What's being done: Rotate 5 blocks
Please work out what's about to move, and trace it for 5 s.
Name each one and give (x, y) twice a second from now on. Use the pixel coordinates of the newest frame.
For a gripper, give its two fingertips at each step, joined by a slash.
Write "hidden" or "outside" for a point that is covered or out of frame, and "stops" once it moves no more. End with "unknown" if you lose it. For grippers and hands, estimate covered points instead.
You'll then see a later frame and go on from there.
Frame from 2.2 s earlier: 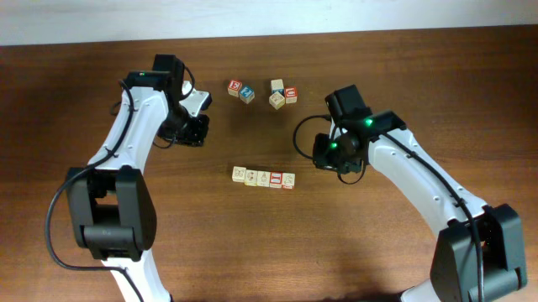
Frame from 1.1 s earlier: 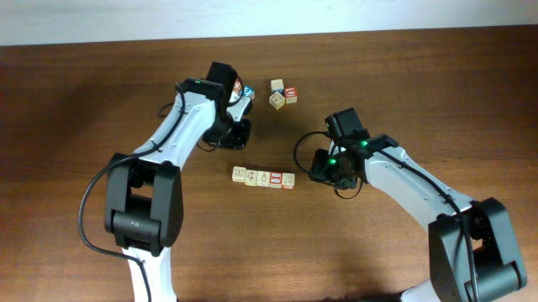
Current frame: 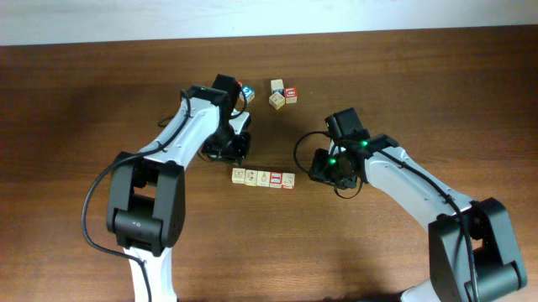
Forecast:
robot's left gripper: (236, 162)/(239, 162) (198, 163)/(198, 163) (210, 166)/(210, 166) (228, 176)/(228, 176) (228, 179)/(228, 179) (211, 180)/(212, 180) (197, 167)/(197, 167) (194, 161)/(194, 161) (202, 173)/(202, 173) (211, 176)/(211, 176) (212, 175)/(212, 175)
robot's right gripper: (311, 174)/(324, 178) (313, 180)/(313, 180) (299, 181)/(300, 181) (297, 181)/(297, 181) (293, 174)/(293, 174) (299, 176)/(307, 180) (298, 179)/(305, 181) (305, 174)/(312, 175) (297, 176)/(304, 177) stops

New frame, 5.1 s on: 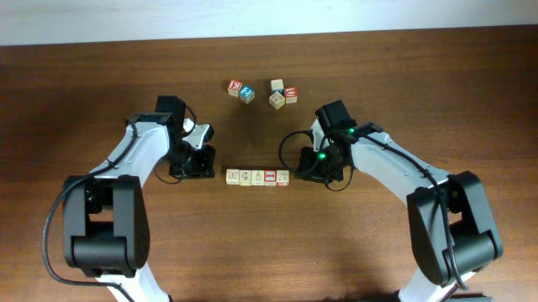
robot's left gripper: (212, 175)/(212, 175) (212, 174)/(212, 174) (212, 173)/(212, 173) (212, 173)/(212, 173) (212, 173)/(212, 173) (212, 173)/(212, 173) (214, 176)/(214, 176) (215, 177)/(215, 177) (223, 173)/(223, 173) stops
robot's right gripper: (297, 176)/(304, 177) (297, 176)/(304, 177) (296, 177)/(303, 178) (294, 176)/(301, 177) (293, 175)/(300, 177) (293, 176)/(300, 177) (292, 175)/(299, 176) (293, 174)/(300, 175) (296, 175)/(296, 175) (295, 178)/(295, 178) (292, 179)/(292, 179)

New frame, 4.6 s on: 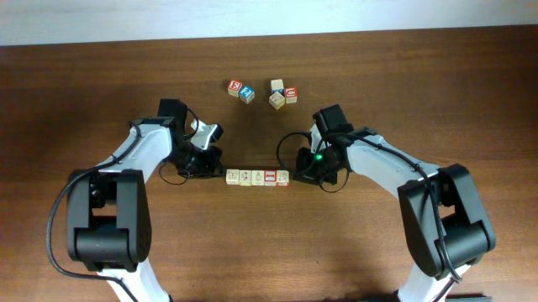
cream picture block: (233, 177) (232, 177) (232, 177) (231, 176) (230, 175) (230, 174) (228, 172) (222, 170) (241, 170) (247, 170) (247, 170)
cream block with yellow side: (245, 178) (245, 178) (245, 178) (244, 176) (243, 176) (242, 175) (241, 173) (234, 170) (254, 169) (261, 169) (261, 169)
cream picture block: (258, 178) (257, 178) (257, 178) (256, 176) (256, 176) (254, 175) (252, 173) (245, 168) (248, 206) (250, 223) (250, 223)
red letter I block: (270, 178) (269, 178) (269, 178) (268, 176) (267, 175) (266, 174) (265, 172) (257, 166) (264, 191) (271, 204) (271, 204)
cream block with red number face: (282, 178) (282, 178) (282, 178) (281, 176) (280, 175) (279, 174) (278, 172) (270, 164) hidden (305, 162) (305, 162)
robot's left gripper: (223, 174)/(223, 174) (223, 174)/(223, 174) (223, 175)/(223, 175) (225, 175)/(225, 175) (223, 174)/(223, 174) (222, 174)/(222, 174) (223, 172)/(223, 172) (219, 171)/(219, 171) (239, 177)/(239, 177) (234, 172)/(234, 172) (188, 140)/(216, 139)
robot's right gripper: (295, 178)/(295, 178) (290, 180)/(290, 180) (289, 179)/(290, 179) (289, 178)/(289, 178) (287, 175)/(287, 175) (285, 176)/(286, 176) (284, 175)/(285, 175) (279, 167)/(279, 167) (248, 176)/(248, 176) (256, 169)/(256, 169) (296, 155)/(324, 152)

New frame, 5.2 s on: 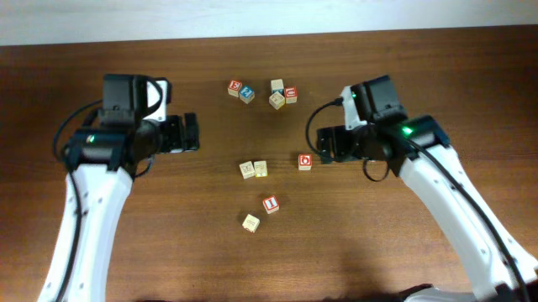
robot's left gripper: (154, 132)/(198, 128) (134, 139)/(181, 131) (134, 139)/(181, 131) (133, 139)/(181, 131) (133, 139)/(181, 131) (130, 139)/(178, 131) (122, 190)/(170, 187) (121, 194)/(169, 192) stops
robot's right gripper: (319, 146)/(358, 140) (349, 136)/(395, 132) (383, 115)/(434, 114) (378, 179)/(424, 175) (372, 183)/(417, 178) stops

